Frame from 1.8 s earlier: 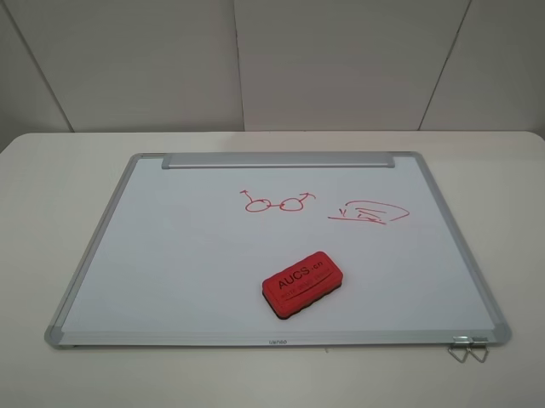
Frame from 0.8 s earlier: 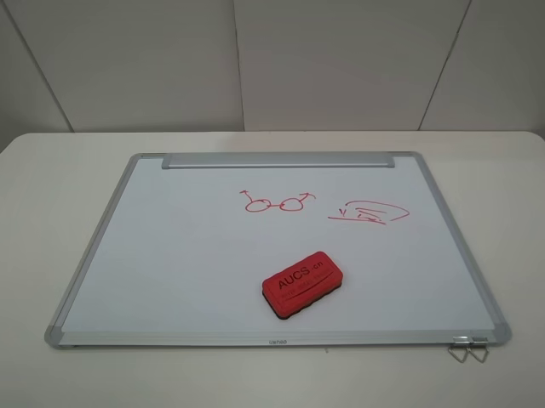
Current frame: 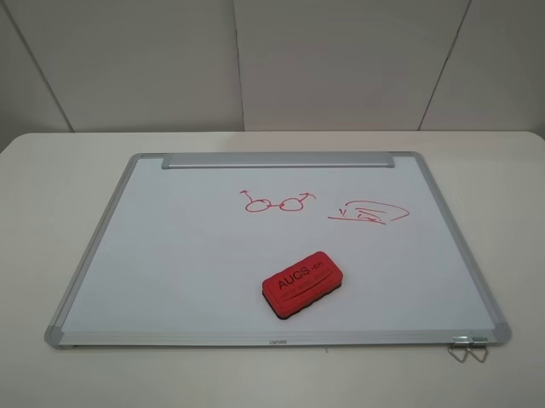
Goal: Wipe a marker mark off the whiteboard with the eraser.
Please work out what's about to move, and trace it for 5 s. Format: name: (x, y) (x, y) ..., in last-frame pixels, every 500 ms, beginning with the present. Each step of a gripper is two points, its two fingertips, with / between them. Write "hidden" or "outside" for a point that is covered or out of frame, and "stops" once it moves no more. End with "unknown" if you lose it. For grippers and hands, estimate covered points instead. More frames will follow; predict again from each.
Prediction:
red whiteboard eraser: (302, 285) (302, 285) (302, 285) (302, 285) (302, 285) (302, 285) (302, 285) (302, 285) (301, 283) (283, 264) (247, 207)
black robot gripper: outside outside outside (364, 252)/(367, 189) (345, 280)/(320, 223) (331, 293)/(300, 239) (324, 301)/(292, 249) (323, 303)/(290, 254) (320, 297)/(295, 263) (299, 279)/(286, 246) (242, 221)/(264, 194)

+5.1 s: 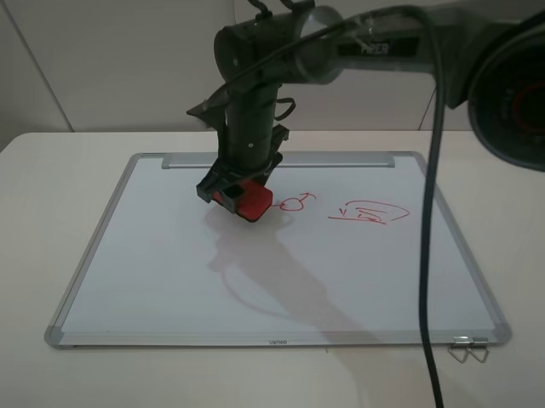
red whiteboard eraser: (241, 196) (239, 196) (244, 200) (278, 188) (299, 186) (303, 189) (270, 209) (246, 226) (245, 228) (283, 202) (298, 185)
black robot gripper: (232, 210)/(260, 184) (227, 208)/(258, 189) (231, 211)/(263, 194) (263, 198)/(294, 185) (287, 196)/(318, 184) (292, 200)/(322, 186) (260, 223)/(290, 203) (236, 242)/(267, 219) (234, 244)/(267, 220) (271, 215)/(303, 196) (287, 199)/(318, 182)

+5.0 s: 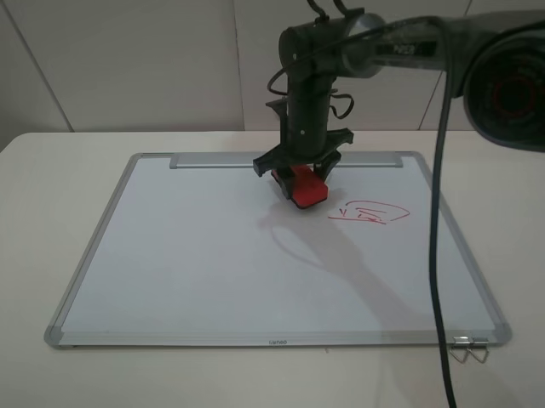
red whiteboard eraser: (300, 184) (332, 192) (372, 222) (414, 257) (445, 286) (443, 290) stops
black robot gripper: (288, 197)/(319, 181) (315, 207)/(352, 191) (353, 237)/(394, 223) (393, 272)/(439, 260) (422, 302)/(471, 292) (422, 298)/(468, 289) (426, 264)/(457, 261) outside outside outside outside

